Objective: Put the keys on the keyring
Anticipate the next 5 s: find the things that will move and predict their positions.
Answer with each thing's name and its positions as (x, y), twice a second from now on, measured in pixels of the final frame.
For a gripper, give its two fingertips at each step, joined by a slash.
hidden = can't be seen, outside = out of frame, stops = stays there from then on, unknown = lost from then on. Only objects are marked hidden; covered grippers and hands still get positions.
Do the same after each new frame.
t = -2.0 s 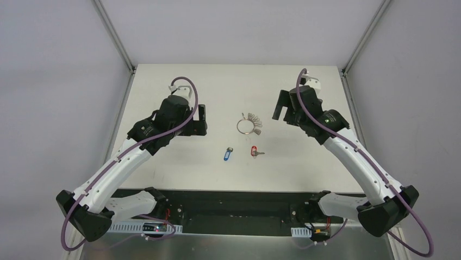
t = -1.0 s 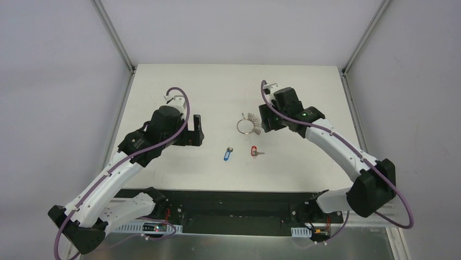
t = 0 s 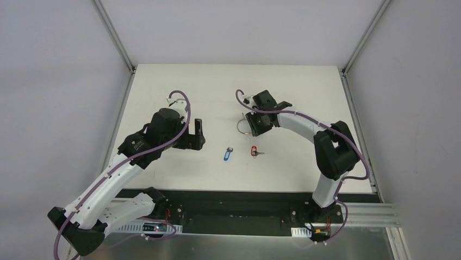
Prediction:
large metal keyring with clips: (249, 125) (249, 125) (249, 125) (249, 125) (249, 125) (249, 127) (249, 134) (243, 134) (236, 139) (227, 144) (224, 142)
robot's left gripper: (182, 136)/(204, 140) (182, 136)/(204, 140) (182, 136)/(204, 139) (182, 136)/(204, 140) (182, 136)/(204, 139) (183, 137)/(205, 141) (192, 139)/(211, 147) (208, 129)/(222, 142) (217, 124)/(229, 141) (225, 126)/(232, 149) (224, 132)/(228, 155)
robot's right gripper: (253, 134)/(258, 132) (253, 133)/(257, 131) (253, 133)/(257, 131) (254, 133)/(258, 132) (257, 133)/(258, 133) (258, 134)/(258, 134) (253, 128)/(253, 128) (246, 130)/(246, 130) (241, 138)/(241, 138) (235, 143)/(235, 143) (230, 141)/(230, 141)

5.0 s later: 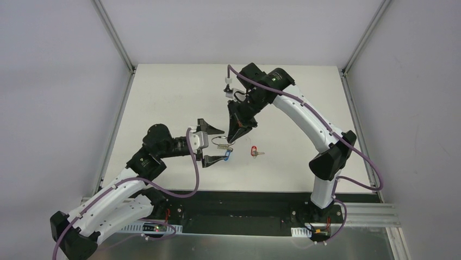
large metal keyring with clips: (223, 142) (220, 146) (220, 150) (221, 149) (219, 143) (205, 136) (198, 144) (196, 145) (196, 145) (197, 145) (203, 145)
key with red tag: (256, 152) (256, 152) (256, 152) (256, 152) (256, 152) (256, 152) (256, 152) (256, 152) (256, 152) (255, 152) (246, 154)
robot's left gripper: (225, 132)/(228, 155) (227, 137)/(228, 151) (227, 144)/(227, 146) (227, 140)/(227, 141) (225, 131)/(226, 132) (208, 123)/(208, 124) (201, 131)/(202, 132) stops
robot's right gripper: (230, 141)/(230, 141) (225, 143)/(225, 143) (225, 145)/(225, 145) (222, 132)/(232, 131) (242, 116)/(259, 116) (248, 135)/(264, 136) (251, 148)/(261, 148) (253, 154)/(259, 156) (254, 155)/(257, 156) (255, 154)/(255, 154) (252, 150)/(252, 150)

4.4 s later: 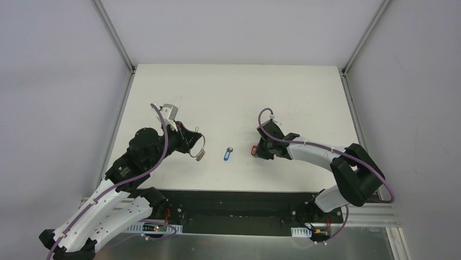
large metal keyring with clips: (196, 145) (202, 145) (209, 144) (213, 143) (217, 141) (217, 140) (213, 135) (208, 130) (206, 130) stops
key with red tag: (256, 152) (247, 154) (238, 156) (231, 153) (224, 148) (221, 141) (220, 137) (215, 135) (210, 136) (208, 134) (207, 134)
robot's left gripper: (199, 133)/(200, 133) (201, 134)/(202, 134) (211, 133)/(212, 134) (218, 132)/(218, 133) (218, 132)/(218, 133) (218, 130)/(218, 131) (214, 124)/(215, 126) (207, 120)/(208, 121) (204, 120)/(205, 121) stops
robot's right gripper: (255, 154)/(255, 154) (254, 150)/(254, 150) (242, 151)/(242, 151) (229, 147)/(229, 147) (223, 143)/(223, 143) (221, 136)/(221, 136) (221, 131)/(221, 131) (215, 130)/(215, 130) (210, 131)/(210, 131) (208, 129)/(208, 129) (207, 129)/(207, 129)

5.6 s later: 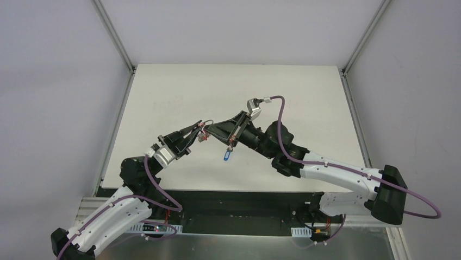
large metal keyring with clips: (204, 130) (204, 129) (203, 129) (202, 128) (199, 125) (199, 125) (205, 130) (206, 131) (207, 133) (204, 138) (199, 145)
key with red tag: (204, 131) (203, 131) (200, 131) (199, 130) (196, 129) (197, 137) (234, 176) (268, 197) stops
robot's left gripper: (203, 121)/(204, 122) (202, 121)/(203, 122) (202, 121)/(202, 122) (201, 120)/(202, 121) (197, 118)/(198, 119) (192, 115)/(193, 115) (205, 121)/(206, 122) (206, 121)/(206, 122) (207, 118)/(208, 119) (206, 124)/(207, 124) (202, 132)/(203, 133)
robot's right gripper: (204, 127)/(204, 127) (203, 126)/(203, 126) (201, 124)/(201, 124) (198, 124)/(198, 124) (194, 121)/(194, 121) (186, 116)/(186, 116) (178, 98)/(178, 98) (211, 120)/(212, 120) (256, 149)/(266, 151) (264, 175)/(277, 178) (261, 186)/(270, 187)

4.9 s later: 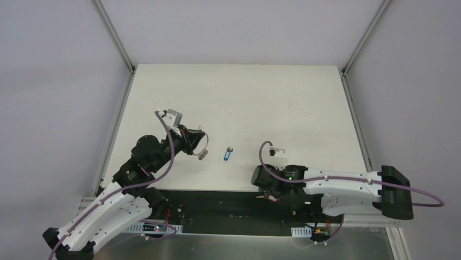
large metal keyring with clips: (199, 144) (197, 146) (197, 147) (198, 147) (199, 147) (199, 147) (202, 142) (209, 140) (208, 139) (206, 139) (202, 134)
key with red tag: (268, 197) hidden hidden hidden hidden hidden (257, 183) (244, 183) (229, 169) (214, 155) (206, 138)
robot's right gripper: (261, 185)/(271, 186) (261, 193)/(270, 193) (262, 193)/(269, 193) (263, 194)/(268, 194) (268, 193)/(268, 193) (264, 188)/(264, 188) (260, 179)/(260, 179) (247, 178)/(247, 178) (230, 164)/(230, 164) (217, 149)/(217, 149) (209, 131)/(209, 131)

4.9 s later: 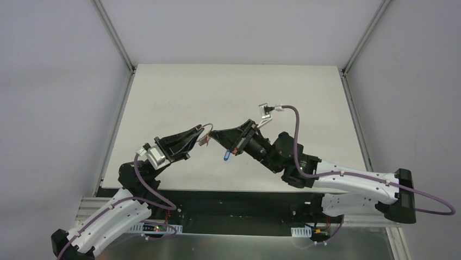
large metal keyring with clips: (203, 134) (198, 131) (196, 131) (195, 131) (195, 131) (194, 130) (193, 130) (196, 130) (203, 131) (205, 133) (204, 139)
key with red tag: (208, 138) (195, 136) (191, 135) (191, 136) (191, 135) (188, 135) (186, 135) (204, 137) (237, 141) (261, 166) (265, 178)
robot's left gripper: (201, 125)/(202, 126) (196, 122)/(197, 123) (193, 123)/(194, 124) (192, 122)/(193, 123) (191, 123)/(192, 124) (191, 123)/(192, 124) (190, 122)/(191, 123) (192, 122)/(193, 123) (202, 119)/(203, 120) (206, 119)/(207, 120) (206, 125)/(207, 125)
robot's right gripper: (210, 133)/(210, 133) (196, 130)/(196, 130) (193, 129)/(193, 129) (193, 130)/(193, 130) (193, 129)/(193, 129) (191, 129)/(191, 129) (190, 129)/(190, 129) (192, 129)/(192, 129) (241, 135)/(241, 135) (263, 162)/(263, 162) (267, 174)/(268, 174)

